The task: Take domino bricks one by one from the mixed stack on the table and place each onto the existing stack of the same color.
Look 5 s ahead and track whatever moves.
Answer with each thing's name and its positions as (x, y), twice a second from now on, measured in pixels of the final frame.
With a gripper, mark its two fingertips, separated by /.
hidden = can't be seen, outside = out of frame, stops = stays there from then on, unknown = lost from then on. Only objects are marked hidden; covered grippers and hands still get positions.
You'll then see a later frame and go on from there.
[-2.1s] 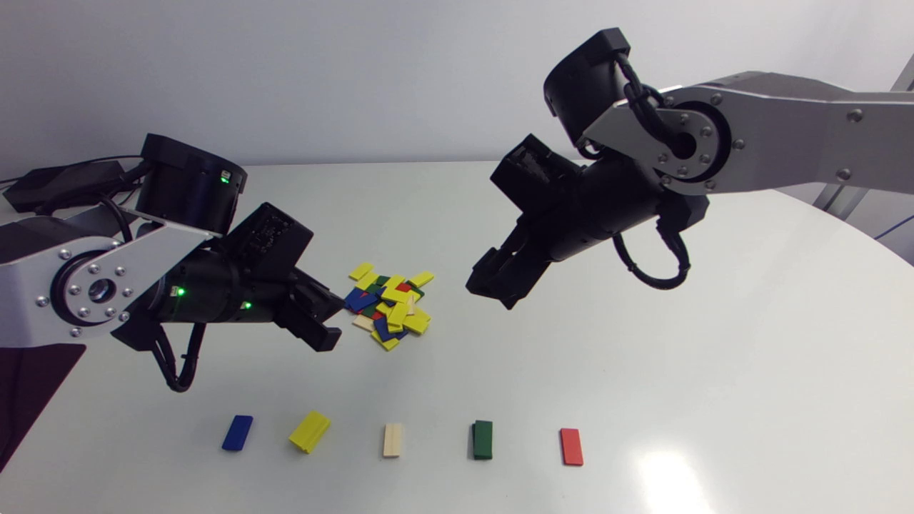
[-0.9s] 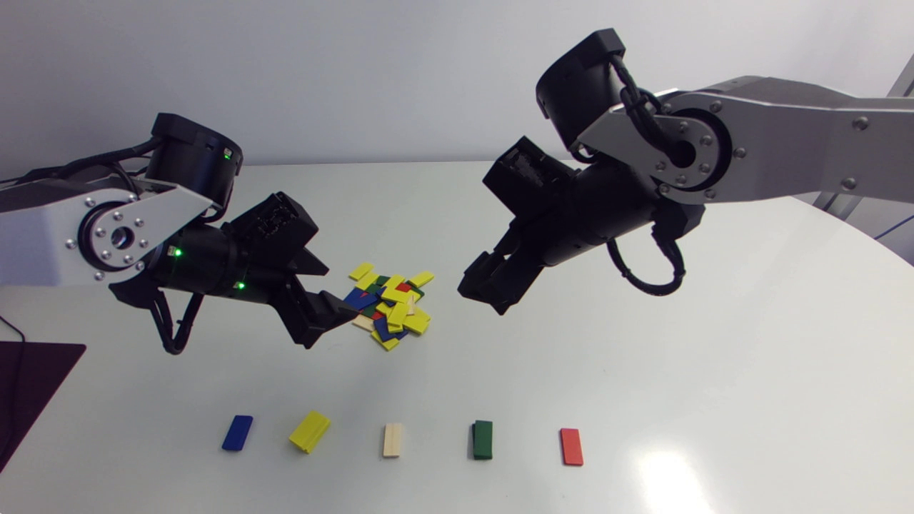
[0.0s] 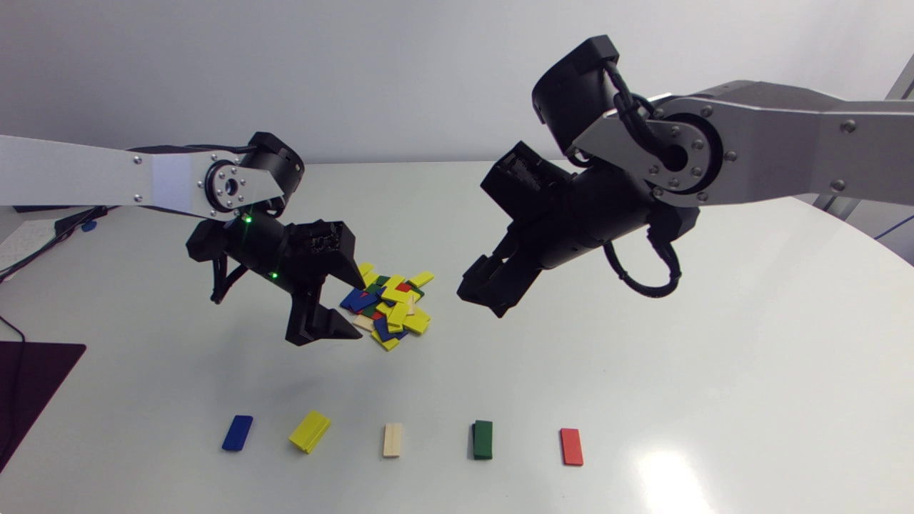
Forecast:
robot's left gripper: (364, 293)/(358, 346) (379, 299)/(365, 347) (390, 302)/(374, 347) (399, 308)/(382, 351) (400, 309)/(383, 351) (401, 312)/(384, 353) (389, 312)/(372, 352) (370, 313)/(351, 356) (370, 325)/(351, 369) (377, 331)/(357, 374) (374, 324)/(355, 366)
robot's right gripper: (457, 303)/(496, 259) (455, 308)/(494, 265) (454, 310)/(493, 267) (453, 311)/(492, 269) (453, 312)/(492, 269) (451, 312)/(490, 270) (449, 309)/(488, 267) (448, 318)/(486, 275) stops

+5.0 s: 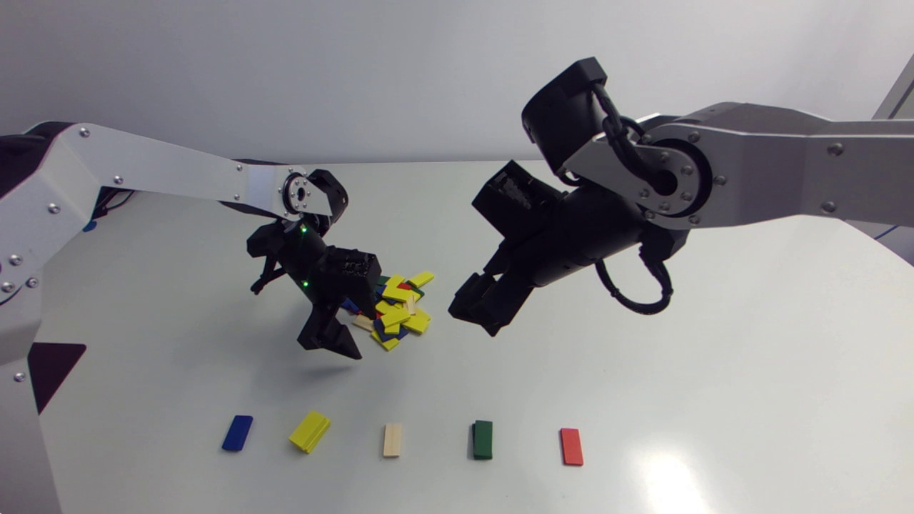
robot's left gripper: (374, 324)/(355, 366) (378, 318)/(360, 359) (386, 320)/(367, 362) (385, 329)/(364, 374) (393, 310)/(371, 355) (406, 299)/(381, 340) (405, 306)/(378, 346) (409, 314)/(382, 353) (408, 316)/(383, 352) (409, 315)/(388, 344) (406, 318)/(392, 337)
robot's right gripper: (448, 321)/(487, 276) (448, 321)/(487, 276) (449, 320)/(488, 276) (452, 326)/(491, 281) (454, 324)/(493, 279) (466, 315)/(505, 273) (467, 319)/(506, 279) stops

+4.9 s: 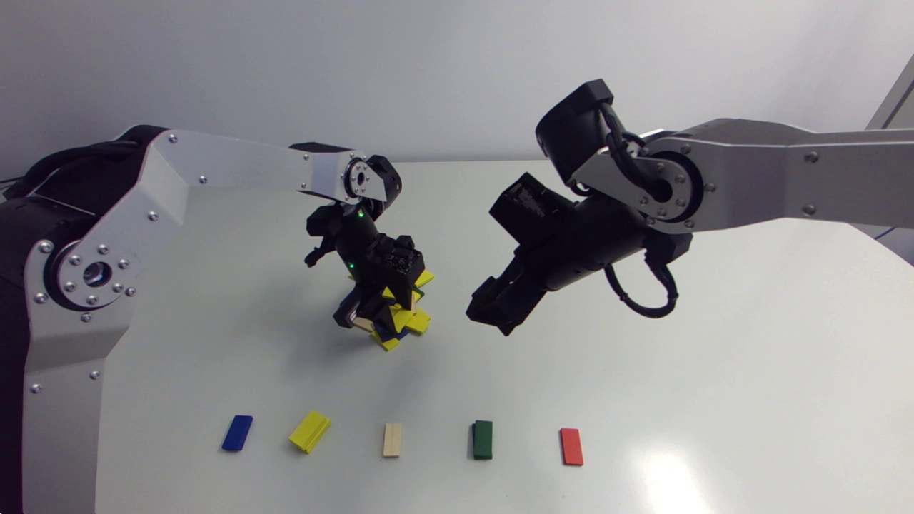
yellow domino brick: (400, 318) (396, 316) (360, 296) (340, 390) (347, 434) (340, 447) (337, 446) (337, 441) (336, 437) (328, 435) (324, 437)
robot's left gripper: (406, 318)/(391, 338) (402, 317)/(388, 336) (375, 305)/(364, 331) (346, 390)/(332, 421) (356, 424)/(342, 456) (345, 444)/(331, 476) (342, 438)/(330, 470) (342, 432)/(330, 464) (340, 430)/(329, 461) (333, 428)/(321, 460) (329, 429)/(318, 461)
robot's right gripper: (466, 323)/(505, 282) (466, 322)/(505, 282) (463, 324)/(502, 281) (464, 343)/(503, 295) (470, 348)/(509, 300) (469, 347)/(508, 299) (473, 351)/(512, 302) (476, 350)/(515, 302) (476, 348)/(515, 301) (476, 349)/(515, 301) (478, 357)/(517, 309)

